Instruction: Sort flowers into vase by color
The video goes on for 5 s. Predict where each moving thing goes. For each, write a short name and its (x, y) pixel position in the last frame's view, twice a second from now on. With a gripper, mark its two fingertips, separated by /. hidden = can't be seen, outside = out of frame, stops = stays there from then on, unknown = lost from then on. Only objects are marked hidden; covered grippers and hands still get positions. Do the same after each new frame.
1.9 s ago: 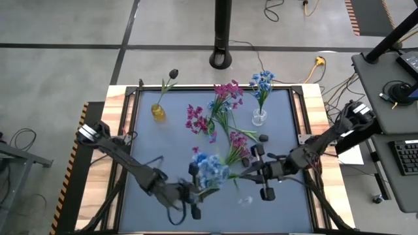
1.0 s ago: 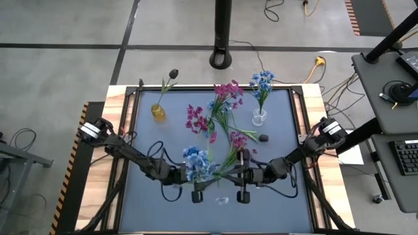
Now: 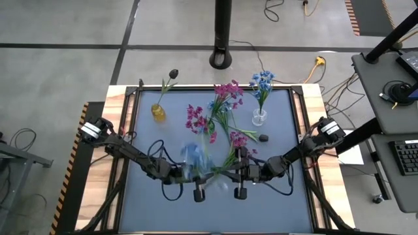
blue flower bunch: (199, 164) (203, 166) (208, 163) (211, 159) (212, 156) (213, 155) (217, 155) (238, 130) (263, 101) (272, 91) (274, 91)
robot's left gripper: (222, 168)/(222, 169) (222, 167)/(222, 168) (215, 161)/(215, 162) (218, 158)/(218, 159) (219, 157)/(219, 158) (219, 157)/(219, 157) (218, 154)/(219, 160) (209, 154)/(212, 164) (203, 155)/(207, 164) stops
robot's right gripper: (220, 172)/(220, 172) (219, 173)/(219, 168) (225, 171)/(227, 159) (220, 169)/(222, 155) (212, 164)/(214, 151) (213, 160)/(213, 154) (213, 158)/(213, 156) (229, 139)/(229, 138) (254, 107)/(255, 107) (264, 97)/(265, 97) (267, 96)/(268, 96)

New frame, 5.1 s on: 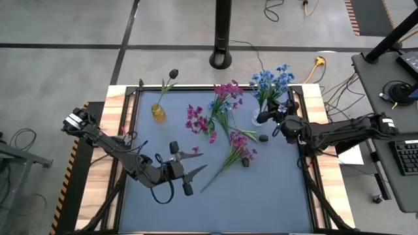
blue flower bunch: (274, 91) (274, 92) (269, 95) (272, 97) (274, 100) (276, 101) (277, 102) stops
robot's left gripper: (203, 155)/(207, 164) (203, 155)/(207, 164) (203, 154)/(207, 164) (203, 154)/(207, 164) (203, 155)/(206, 164) (201, 160)/(204, 169) (197, 174)/(199, 183) (189, 178)/(190, 188) (179, 181)/(181, 190) stops
robot's right gripper: (268, 97)/(269, 96) (267, 97)/(268, 97) (265, 98)/(270, 97) (263, 101)/(271, 98) (262, 106)/(272, 101) (264, 112)/(274, 108) (261, 120)/(270, 115) (260, 129)/(268, 124) (261, 146)/(267, 138) (259, 143)/(265, 133) (255, 144)/(258, 135)

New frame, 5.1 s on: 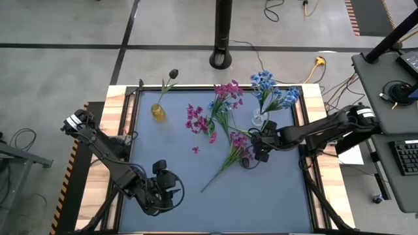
black tulip: (250, 134) (250, 134) (254, 138) (258, 143) (266, 152) (273, 161) (272, 162) (272, 162) (273, 161) hidden hidden
blue flower bunch: (223, 117) (223, 117) (226, 119) (229, 120) stops
robot's left gripper: (179, 180)/(180, 189) (179, 180)/(180, 189) (179, 180)/(180, 189) (179, 180)/(180, 189) (179, 180)/(180, 189) (179, 180)/(180, 189) (180, 178)/(181, 187) (181, 180)/(183, 188) (185, 181)/(187, 190) (190, 182)/(191, 191) (201, 181)/(202, 191)
robot's right gripper: (255, 143)/(257, 134) (255, 141)/(257, 134) (256, 143)/(258, 139) (265, 146)/(265, 146) (276, 153)/(276, 153) (282, 165)/(284, 161) (270, 158)/(273, 151) (264, 154)/(268, 148) (266, 153)/(266, 152) (275, 149)/(275, 149) (268, 168)/(268, 168)

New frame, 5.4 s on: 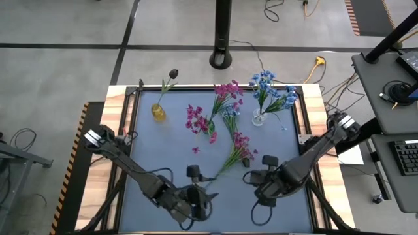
black tulip: hidden hidden hidden hidden (242, 174) (231, 174) (224, 178) (229, 192) (233, 178) (236, 176) (237, 174)
robot's left gripper: (216, 179)/(218, 192) (228, 182)/(228, 194) (229, 180)/(229, 185) (228, 181)/(228, 182) (220, 178)/(220, 178) (212, 182)/(212, 182) (204, 186)/(204, 186) (211, 187)/(211, 187) (213, 178)/(213, 178) (212, 175)/(213, 177) (210, 169)/(213, 182)
robot's right gripper: (260, 182)/(260, 182) (248, 186)/(248, 185) (247, 185)/(247, 184) (248, 186)/(247, 180) (257, 178)/(258, 169) (256, 182)/(257, 171) (251, 181)/(253, 170) (233, 192)/(232, 180) (216, 183)/(216, 171) (214, 177)/(214, 177) (222, 172)/(222, 172)

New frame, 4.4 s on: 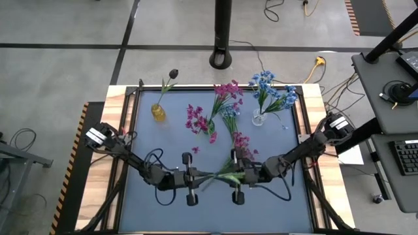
black tulip: (235, 176) (237, 175) (236, 170) (235, 165) (234, 162) (227, 161) (195, 151) (157, 113) (144, 96) (144, 86) (148, 86)
robot's left gripper: (213, 175)/(213, 176) (210, 167)/(213, 178) (219, 161)/(223, 174) (226, 160)/(229, 173) (228, 163)/(228, 164) (225, 161)/(225, 161) (204, 148)/(205, 148) (163, 110)/(164, 111) (150, 96)/(150, 96) (148, 84)/(148, 85) (151, 86)/(151, 86)
robot's right gripper: (214, 177)/(214, 175) (219, 174)/(219, 174) (222, 168)/(222, 168) (220, 167)/(220, 167) (220, 165)/(220, 165) (221, 168)/(221, 160) (231, 163)/(231, 154) (229, 164)/(229, 156) (228, 162)/(228, 153) stops

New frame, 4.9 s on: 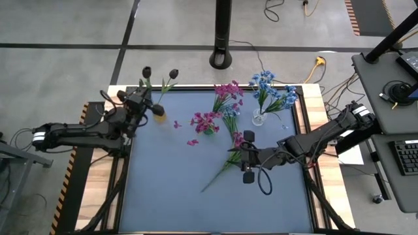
robot's left gripper: (151, 86)/(151, 86) (150, 86)/(151, 86) (148, 86)/(151, 87) (147, 86)/(154, 88) (145, 94)/(153, 98) (159, 115)/(166, 121) (163, 157)/(168, 165) (192, 187)/(192, 196) (205, 171)/(208, 179) (218, 165)/(222, 175) (220, 166)/(224, 175)
robot's right gripper: (227, 160)/(228, 151) (227, 160)/(227, 151) (227, 160)/(227, 151) (227, 160)/(227, 151) (228, 160)/(228, 151) (238, 164)/(238, 155) (247, 168)/(246, 159) (247, 169)/(246, 160) stops

